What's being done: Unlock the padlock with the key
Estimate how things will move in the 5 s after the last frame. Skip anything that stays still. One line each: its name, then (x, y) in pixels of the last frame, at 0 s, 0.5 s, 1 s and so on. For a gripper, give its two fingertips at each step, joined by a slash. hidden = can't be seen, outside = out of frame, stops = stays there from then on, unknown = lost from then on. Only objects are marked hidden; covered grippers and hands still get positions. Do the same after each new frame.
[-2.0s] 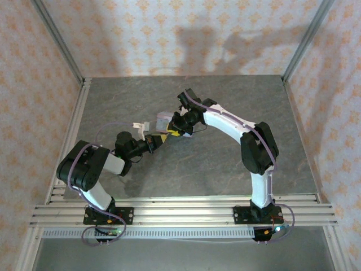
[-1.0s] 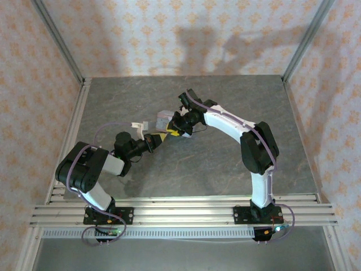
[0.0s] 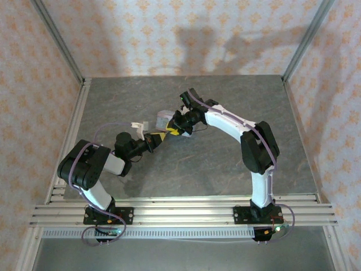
light blue tin box: (175, 124) (175, 124) (175, 124) (175, 123) (175, 123) (175, 123) (184, 122) (186, 122) stops
small blue padlock: (170, 131) (170, 131) (170, 130) (170, 130) (169, 128) (169, 128) (180, 136) (183, 136) (185, 135) stops
small silver key: (167, 133) (167, 132) (165, 131) (165, 131) (165, 130) (165, 130) (161, 133) (160, 127) (160, 121) (160, 117) (160, 117)
robot's left gripper: (164, 134)/(164, 134) (164, 134)/(164, 134) (162, 130)/(162, 130) (162, 130)/(162, 130) (162, 130)/(162, 130) (162, 132)/(162, 132) (158, 135)/(158, 135) (152, 139)/(152, 139) (152, 125)/(152, 125) (156, 116)/(156, 116) (158, 117)/(158, 117)
robot's right gripper: (168, 130)/(170, 132) (168, 130)/(170, 131) (168, 130)/(170, 131) (168, 128)/(170, 130) (167, 127)/(169, 129) (168, 127)/(170, 129) (178, 135)/(181, 136) (180, 140)/(190, 142) (179, 122)/(187, 124) (171, 112)/(176, 116) (162, 113)/(166, 116)

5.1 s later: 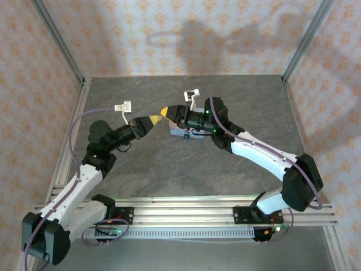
small silver key: (160, 117) (161, 117) (162, 116) (162, 117) (161, 118) (162, 118) (162, 118) (163, 118) (162, 121) (159, 132) (157, 140)
robot's left gripper: (158, 117)/(158, 117) (159, 118)/(159, 118) (160, 118)/(161, 117) (160, 119)/(160, 118) (160, 119)/(160, 118) (160, 119)/(161, 118) (160, 119)/(161, 118) (161, 119)/(161, 119) (160, 121)/(160, 121) (155, 132)/(155, 132) (154, 142)/(154, 142)
robot's right gripper: (162, 112)/(164, 115) (162, 113)/(162, 113) (161, 114)/(161, 114) (162, 114)/(162, 115) (163, 114)/(163, 115) (163, 114)/(163, 115) (163, 115)/(163, 115) (163, 114)/(163, 115) (164, 115)/(168, 118) (178, 132)/(188, 134) (184, 141)/(193, 141)

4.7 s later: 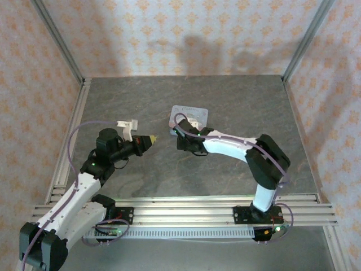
small silver key: (157, 137) (157, 142) (156, 145) (156, 146) (157, 146) (162, 144) (171, 139) (176, 133) (177, 127) (178, 125) (178, 124)
robot's left gripper: (154, 137)/(154, 137) (154, 143)/(154, 143) (154, 145)/(154, 145) (154, 146)/(154, 146) (154, 147)/(154, 147) (161, 146)/(161, 146) (171, 140)/(171, 140) (174, 133)/(174, 133) (175, 128)/(175, 128) (175, 127)/(175, 127) (176, 124)/(176, 124)
robot's right gripper: (182, 143)/(192, 143) (183, 139)/(192, 139) (183, 136)/(191, 136) (182, 134)/(189, 135) (186, 135)/(189, 135) (183, 132)/(186, 133) (182, 131)/(184, 131) (182, 127)/(184, 128) (182, 124)/(184, 125) stops

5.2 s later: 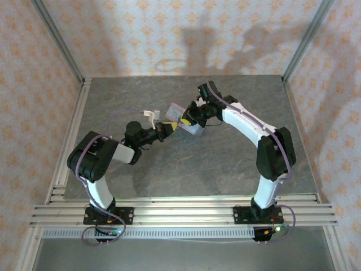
light blue tin box: (186, 119) (179, 132) (178, 133) (179, 131) (179, 129) (179, 127) (178, 125) (178, 123) (178, 121) (179, 120) (183, 118)
small blue padlock: (181, 123) (171, 144) hidden hidden hidden hidden hidden hidden hidden hidden hidden
small silver key: (178, 123) (176, 128) (167, 132) (155, 135) (144, 138) (145, 139) (146, 140) (147, 141) (149, 140) (157, 141) (166, 138)
robot's left gripper: (176, 124)/(176, 124) (175, 127)/(175, 127) (156, 123)/(156, 123) (143, 134)/(143, 134) (143, 137)/(143, 137) (144, 139)/(145, 139) (145, 140)/(145, 140) (145, 141)/(145, 141) (146, 142)/(146, 142) (157, 144)/(157, 144) (164, 140)/(164, 140)
robot's right gripper: (182, 120)/(182, 121) (185, 122)/(185, 122) (172, 140)/(175, 140) (172, 153)/(175, 152) (180, 148)/(189, 147) (175, 142)/(185, 141) (172, 139)/(181, 139) (174, 138)/(182, 137) (178, 136)/(180, 136) (176, 134)/(177, 134) (178, 130)/(180, 130)

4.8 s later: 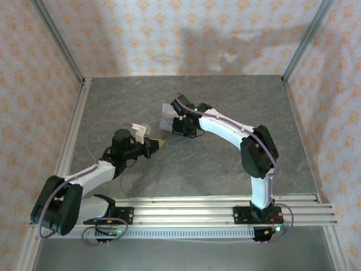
light blue tin box: (179, 119) (187, 115) stops
small silver key: (164, 141) (170, 133) (176, 123) stops
robot's left gripper: (161, 141)/(161, 141) (167, 134)/(167, 134) (174, 124)/(174, 124) stops
robot's right gripper: (177, 132)/(179, 133) (180, 124)/(182, 125) (183, 121)/(184, 122) stops

